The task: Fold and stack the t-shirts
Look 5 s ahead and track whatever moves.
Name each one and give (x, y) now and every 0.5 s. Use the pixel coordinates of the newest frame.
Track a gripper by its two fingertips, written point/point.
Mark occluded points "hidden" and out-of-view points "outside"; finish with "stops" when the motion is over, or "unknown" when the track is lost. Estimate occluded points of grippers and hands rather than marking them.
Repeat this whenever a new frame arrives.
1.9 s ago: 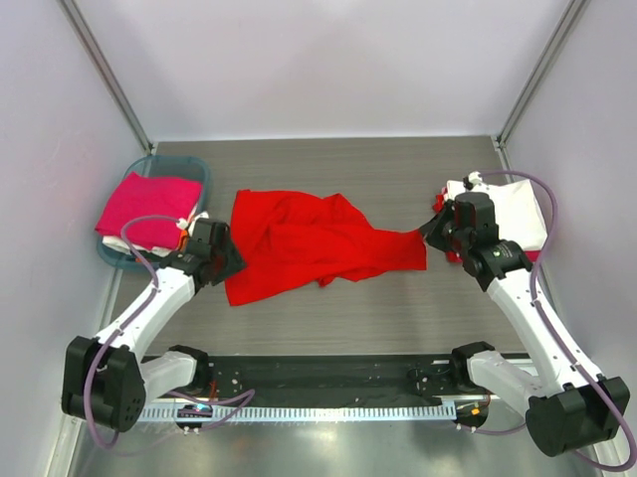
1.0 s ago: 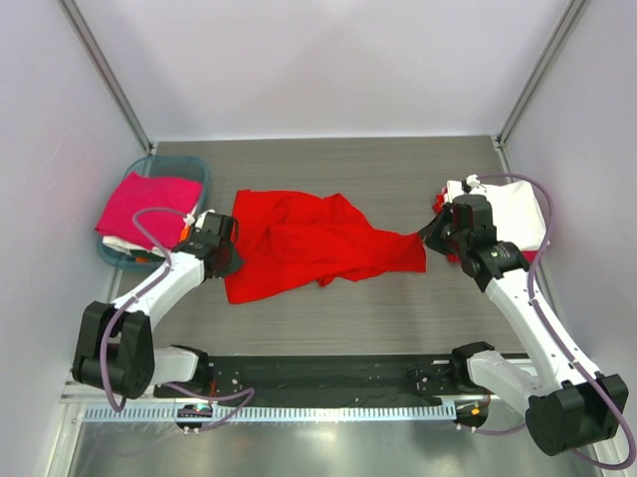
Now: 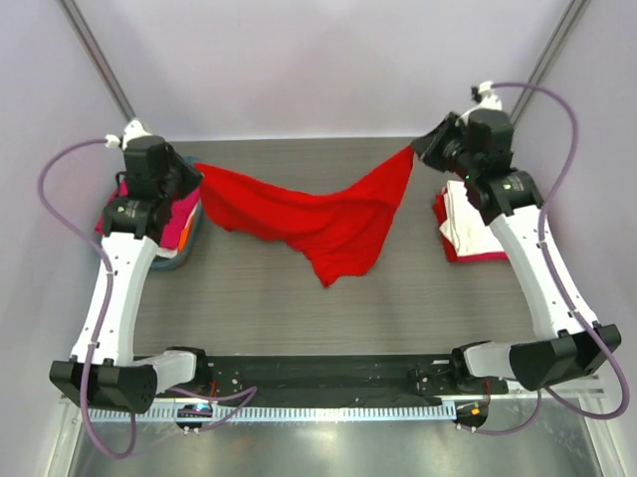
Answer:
red t-shirt: (318, 216) (347, 208) (354, 263) (340, 208) (331, 150) (325, 200) (320, 237) (320, 237) (320, 234) (320, 231) (318, 229)
robot's left gripper: (197, 171)/(197, 171) (141, 149)/(141, 149) (138, 149)/(138, 149) (200, 165)/(200, 165) (153, 82)/(153, 82) (224, 248)/(224, 248) (213, 276)/(213, 276) (217, 285)/(217, 285) (215, 280)/(215, 280) (211, 274)/(211, 274) (209, 272)/(209, 272)
robot's right gripper: (415, 143)/(415, 143) (545, 122)/(545, 122) outside (432, 91)/(432, 91) outside (417, 221)/(417, 221) (419, 265)/(419, 265) (421, 245)/(421, 245) (415, 220)/(415, 220) (414, 197)/(414, 197) (414, 189)/(414, 189)

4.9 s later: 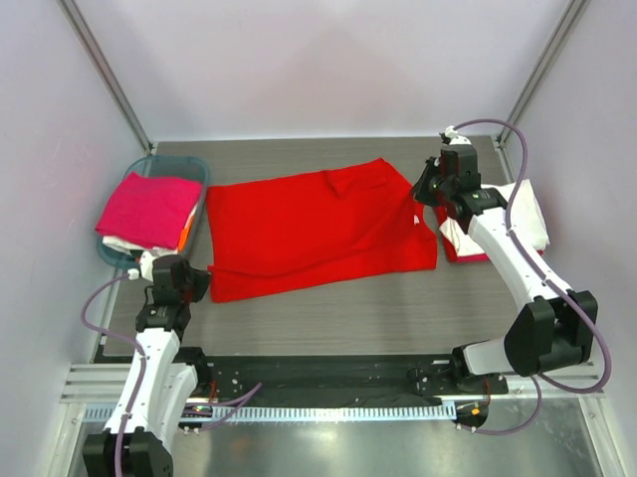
robot's left gripper: (209, 273)/(209, 273) (208, 272)/(208, 272) (208, 271)/(208, 271) (209, 271)/(209, 271) (209, 269)/(209, 269) (209, 267)/(209, 267) (207, 261)/(207, 261) (209, 259)/(209, 259) (204, 256)/(212, 240) (215, 283)/(221, 265) (224, 298)/(229, 280)
robot's right gripper: (414, 190)/(414, 190) (415, 185)/(415, 185) (416, 185)/(416, 185) (411, 181)/(411, 181) (408, 176)/(408, 176) (406, 182)/(406, 182) (409, 180)/(409, 180) (409, 176)/(409, 176) (406, 191)/(418, 198) (426, 251)/(436, 260) (424, 252)/(430, 261)

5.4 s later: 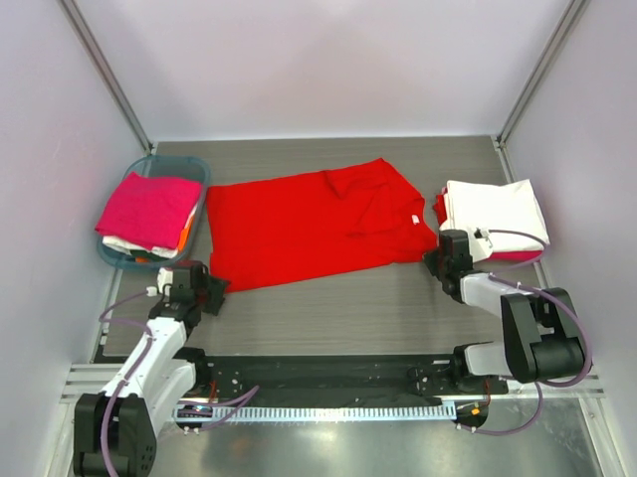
red t-shirt: (318, 226) (318, 226) (317, 231) (315, 233) (314, 233) (314, 233) (314, 234) (313, 222) (311, 213) (323, 250) (324, 254)
robot's left gripper: (224, 296)/(227, 282) (220, 280)/(220, 280) (207, 276)/(207, 276) (206, 280)/(206, 280) (205, 280)/(205, 280) (204, 280)/(204, 280) (205, 281)/(205, 281) (206, 277)/(206, 277) (183, 218)/(183, 218) (208, 300)/(208, 300) (207, 296)/(207, 296)
robot's right gripper: (427, 255)/(427, 255) (429, 252)/(429, 252) (436, 266)/(443, 279) (417, 244)/(417, 244) (413, 259)/(424, 268) (411, 274)/(422, 286) (422, 274)/(423, 276) (428, 272)/(429, 273) (427, 197)/(427, 197) (436, 278)/(437, 278) (437, 287)/(437, 287)

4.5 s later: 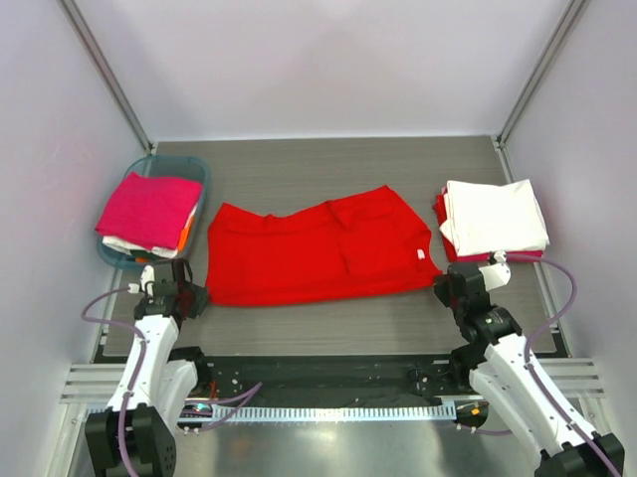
robot's left gripper: (208, 298)/(208, 298) (208, 297)/(208, 297) (199, 300)/(207, 277) (188, 249)/(204, 227) (211, 234)/(227, 214) (227, 224)/(243, 206) (228, 195)/(243, 177) (222, 197)/(238, 180) (223, 195)/(238, 180) (223, 197)/(236, 184) (225, 195)/(225, 195)
robot's right gripper: (437, 279)/(437, 280) (437, 289)/(437, 289) (438, 273)/(448, 284) (412, 215)/(420, 221) (397, 198)/(397, 198) (414, 194)/(414, 194) (407, 189)/(414, 195) (399, 198)/(408, 205) (397, 197)/(400, 199) (398, 193)/(398, 193) (397, 193)/(397, 193)

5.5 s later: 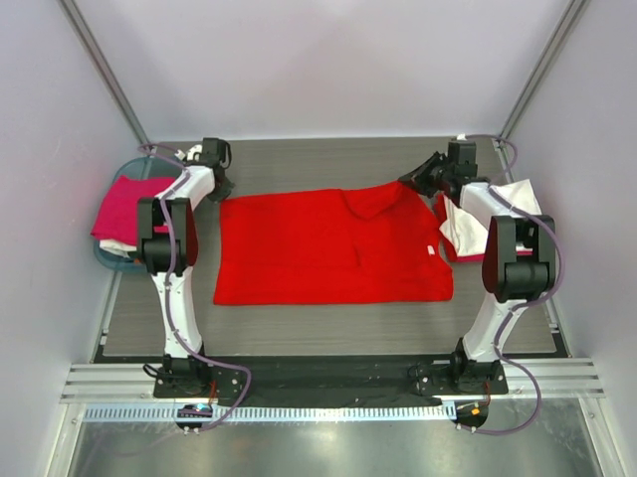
red t-shirt: (333, 246) (334, 248) (335, 252) (335, 257) (335, 260) stops
robot's left gripper: (223, 198)/(223, 198) (220, 197)/(220, 197) (219, 207)/(219, 207) (214, 214)/(214, 214) (213, 228)/(213, 228) (217, 240)/(217, 240) (215, 245)/(215, 245) (213, 254)/(227, 244) (269, 243)/(288, 236) (334, 266)/(352, 262) (343, 265)/(360, 260)
robot's right gripper: (402, 180)/(402, 180) (414, 178)/(414, 178) (416, 189)/(416, 189) (423, 204)/(423, 204) (424, 225)/(424, 225) (425, 241)/(425, 241) (425, 255)/(425, 255) (424, 260)/(426, 263) (427, 263)/(437, 274) (423, 275)/(433, 284) (395, 287)/(406, 292)

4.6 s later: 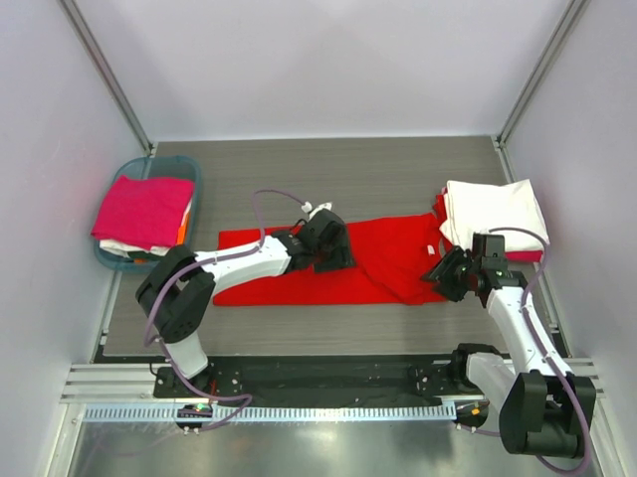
robot's left gripper: (338, 268)/(356, 264) (336, 256)/(352, 250) (359, 240)/(373, 234) (358, 243)/(371, 237) (359, 241)/(372, 235) (359, 241)/(372, 235) (359, 241)/(372, 235) (358, 240)/(372, 234) (358, 240)/(372, 234) (351, 236)/(370, 229) (348, 251)/(363, 247)
robot's right gripper: (421, 278)/(431, 287) (388, 282)/(397, 285) (369, 284)/(381, 284) (371, 278)/(384, 278) (366, 280)/(379, 281) (362, 282)/(375, 281) (376, 265)/(387, 265) (389, 261)/(390, 261) (365, 267)/(365, 267) (369, 262)/(378, 267) (400, 283)/(412, 289)

